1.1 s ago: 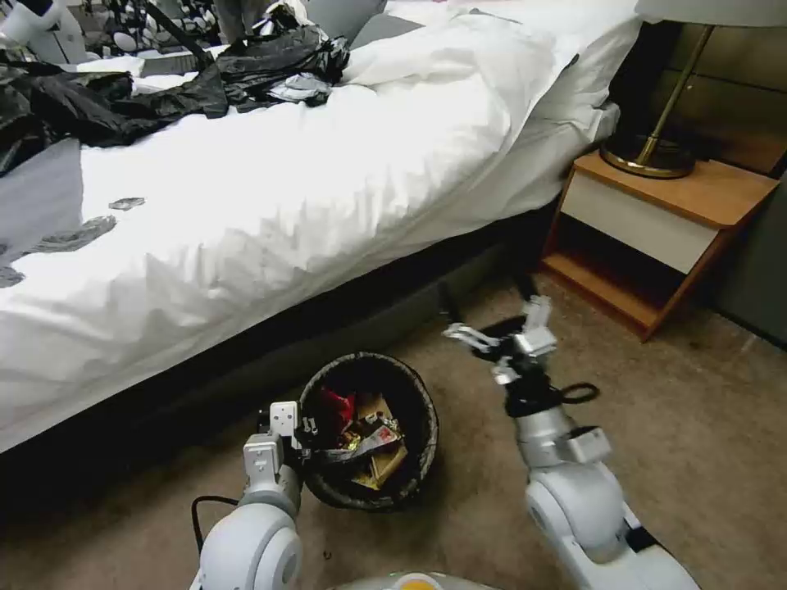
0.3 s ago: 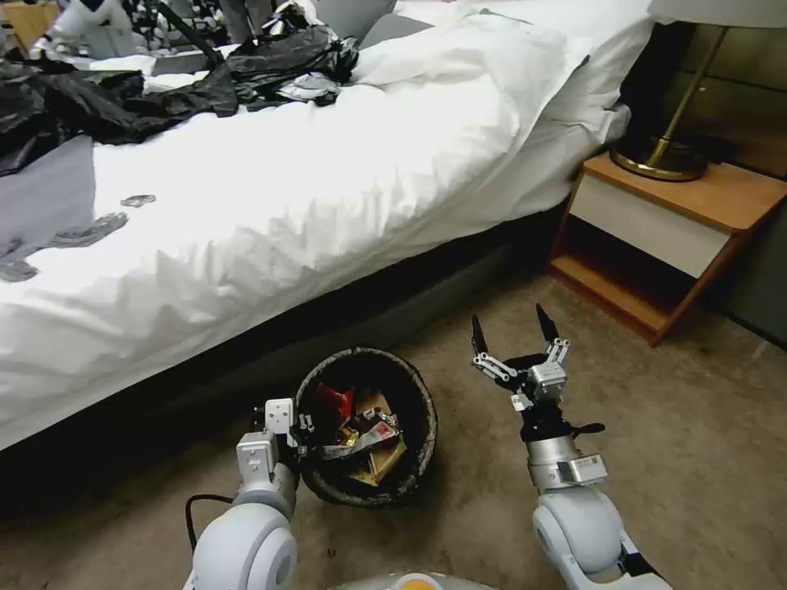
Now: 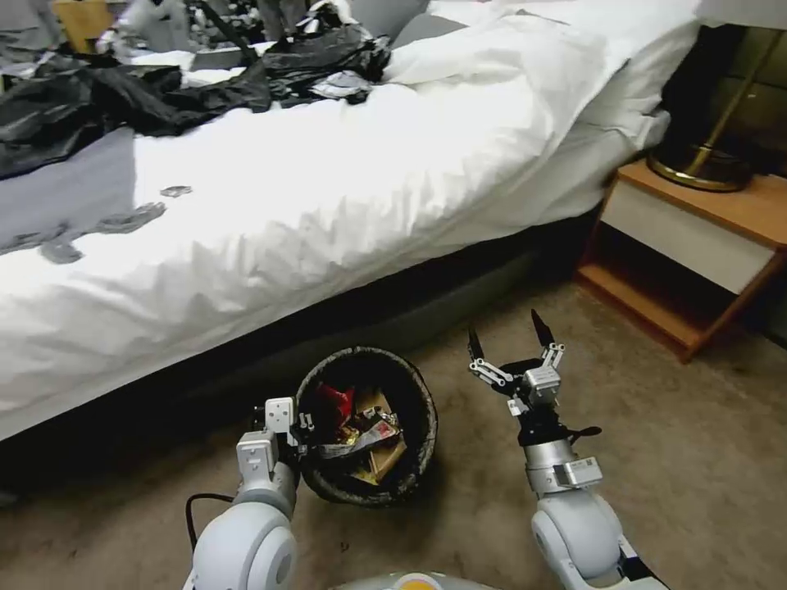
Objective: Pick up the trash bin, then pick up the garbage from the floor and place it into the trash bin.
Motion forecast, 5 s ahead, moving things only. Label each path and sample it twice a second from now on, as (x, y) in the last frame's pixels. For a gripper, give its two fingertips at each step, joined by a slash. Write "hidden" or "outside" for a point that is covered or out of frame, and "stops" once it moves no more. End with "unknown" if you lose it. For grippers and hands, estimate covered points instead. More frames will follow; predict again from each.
trash bin with black liner: (366, 425) (366, 428) (364, 428) (363, 428) (362, 426) (360, 423) (360, 420) (360, 419) (355, 414) (336, 419) (315, 433)
robot's left gripper: (302, 400)/(302, 400) (301, 401)/(302, 401) (299, 402)/(299, 402) (298, 401)/(299, 401) (298, 399)/(298, 399) (296, 396)/(296, 396) (296, 395)/(296, 395) (297, 393)/(297, 393) (294, 392)/(295, 392) (277, 404)/(277, 404) (250, 427)/(250, 427)

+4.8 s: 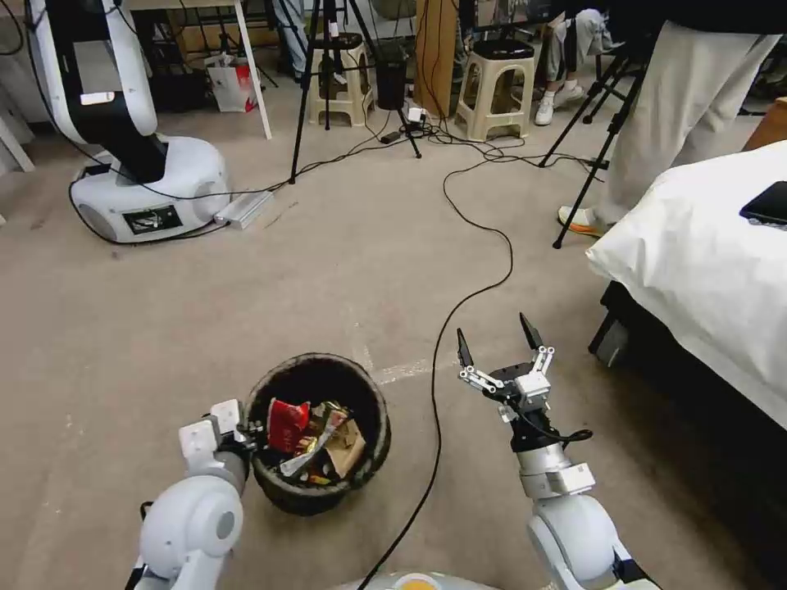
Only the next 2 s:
robot's left gripper: (253, 419)/(254, 419) (250, 429)/(250, 429) (245, 430)/(270, 420) (234, 425)/(285, 406) (222, 390)/(278, 374)
robot's right gripper: (520, 316)/(460, 332) (518, 319)/(459, 335) (510, 324)/(452, 341) (504, 328)/(446, 348) (503, 330)/(445, 349)

